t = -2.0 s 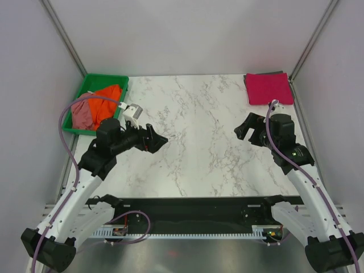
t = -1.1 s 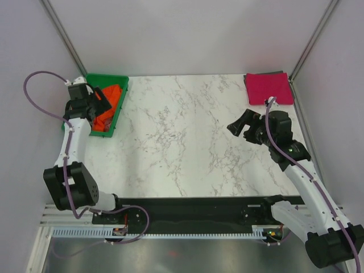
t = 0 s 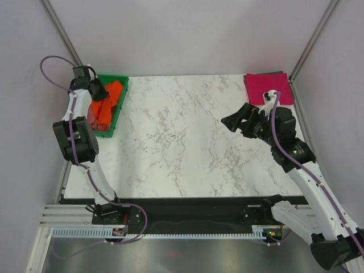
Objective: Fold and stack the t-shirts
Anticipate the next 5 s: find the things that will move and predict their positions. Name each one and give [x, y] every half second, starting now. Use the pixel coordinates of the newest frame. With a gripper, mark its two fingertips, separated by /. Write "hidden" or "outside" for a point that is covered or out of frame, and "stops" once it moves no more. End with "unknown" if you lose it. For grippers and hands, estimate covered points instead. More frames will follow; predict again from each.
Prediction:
orange t-shirt: [105, 104] [148, 100] [184, 130] [197, 153] [197, 153] [194, 104] [192, 114] [192, 129] [192, 130] [193, 131] [193, 132]
robot's left gripper: [110, 95]/[110, 95] [133, 25]/[133, 25] [165, 145]/[169, 145] [160, 154]/[169, 152] [162, 168]/[167, 167] [165, 95]/[165, 95] [160, 131]/[160, 131] [149, 148]/[160, 146] [148, 153]/[154, 150] [140, 152]/[148, 148] [144, 107]/[153, 103]
robot's right gripper: [222, 120]/[236, 124] [226, 120]/[240, 124] [229, 127]/[244, 133] [225, 127]/[239, 131] [225, 122]/[234, 122] [232, 76]/[232, 76] [244, 106]/[244, 106] [238, 134]/[246, 137] [234, 132]/[242, 135] [235, 148]/[243, 151] [241, 111]/[250, 115]

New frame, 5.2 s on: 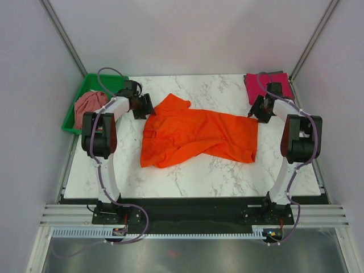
orange t-shirt: [193, 133] [192, 137] [191, 140] [191, 140] [191, 140] [191, 140] [189, 139] [187, 136] [187, 135] [187, 128] [188, 84]
robot's left gripper: [147, 117]/[156, 114] [149, 125]/[149, 125] [143, 125]/[153, 122] [150, 105]/[156, 104] [152, 104]/[158, 104] [154, 107]/[159, 106] [153, 106]/[153, 106] [151, 90]/[151, 90] [152, 92]/[152, 92] [150, 84]/[150, 84] [103, 63]/[103, 63]
robot's right gripper: [248, 116]/[256, 121] [256, 119]/[259, 120] [255, 124]/[259, 126] [253, 120]/[257, 122] [252, 120]/[256, 122] [252, 117]/[258, 119] [247, 105]/[256, 108] [245, 112]/[252, 114] [245, 114]/[249, 114] [248, 103]/[248, 103] [289, 61]/[289, 61]

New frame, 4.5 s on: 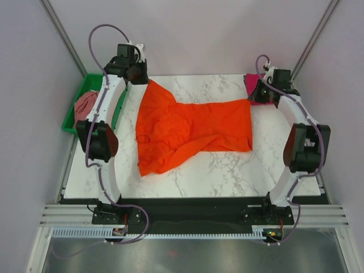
orange t-shirt: [187, 128] [188, 81] [195, 120] [195, 117] [192, 113] [192, 135] [194, 154] [195, 147] [195, 138] stops
robot's left gripper: [149, 81]/[149, 81] [101, 65]/[101, 65] [95, 88]/[95, 88] [116, 53]/[116, 53] [98, 59]/[98, 59] [70, 107]/[70, 107] [123, 71]/[123, 71] [153, 86]/[153, 86] [155, 74]/[155, 74] [147, 86]/[147, 86] [145, 89]/[145, 89]
robot's right gripper: [249, 98]/[249, 98] [289, 64]/[289, 64] [299, 85]/[299, 85] [286, 62]/[286, 62] [296, 74]/[296, 74] [318, 109]/[318, 109] [279, 94]/[279, 94] [253, 100]/[253, 100] [247, 88]/[247, 88] [248, 88]/[248, 88] [251, 92]/[251, 92]

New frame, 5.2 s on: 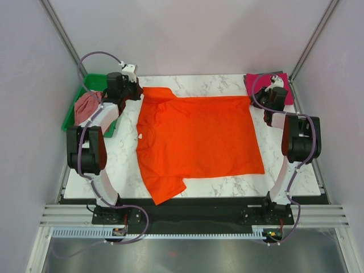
orange t-shirt: [195, 140] [195, 145] [195, 148] stops
robot's left gripper: [143, 90]/[143, 90] [141, 107]/[141, 107] [139, 121]/[139, 121] [143, 142]/[143, 142] [139, 138]/[144, 137] [145, 131]/[149, 131] [144, 128]/[148, 127] [141, 129]/[146, 127] [138, 130]/[143, 128] [136, 130]/[140, 128] [138, 127]/[138, 127]
robot's right gripper: [251, 97]/[251, 97] [252, 105]/[252, 105] [252, 114]/[252, 114] [253, 123]/[253, 123] [251, 121]/[256, 123] [250, 128]/[252, 128] [253, 127]/[256, 128] [209, 123]/[218, 125] [175, 137]/[185, 140] [176, 136]/[182, 138] [180, 138]/[180, 138]

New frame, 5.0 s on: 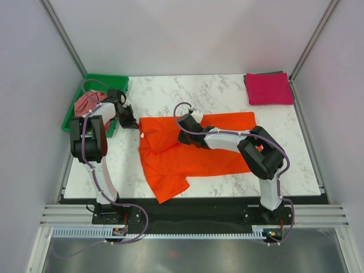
robot's left gripper: [138, 127]/[138, 127] [138, 127]/[138, 127] [137, 126]/[137, 126] [136, 116]/[139, 115] [148, 127]/[151, 126] [145, 128]/[149, 127] [150, 144]/[155, 142] [149, 136]/[155, 133] [145, 130]/[151, 126] [146, 125]/[153, 122] [145, 148]/[152, 145]
robot's right gripper: [180, 138]/[180, 138] [182, 138]/[182, 138] [181, 138]/[183, 138] [179, 135]/[182, 136] [174, 136]/[176, 136] [181, 140]/[183, 141] [199, 128]/[201, 128] [238, 122]/[241, 123] [252, 119]/[253, 120] [253, 116]/[256, 117] [254, 110]/[259, 112]

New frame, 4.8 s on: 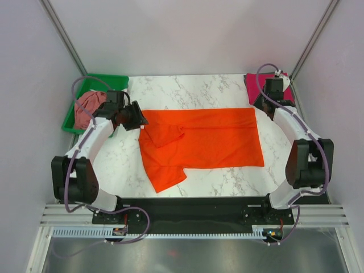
robot's left gripper: [141, 127]/[148, 123] [153, 172]/[160, 170] [149, 190]/[156, 187] [147, 194]/[154, 191] [148, 193]/[155, 191] [149, 192]/[156, 190] [148, 193]/[155, 191] [162, 160]/[171, 155] [154, 182]/[162, 177] [154, 186]/[159, 182] [154, 188]/[158, 185]
robot's right gripper: [257, 103]/[261, 106] [250, 123]/[254, 125] [249, 127]/[253, 129] [248, 129]/[252, 131] stops

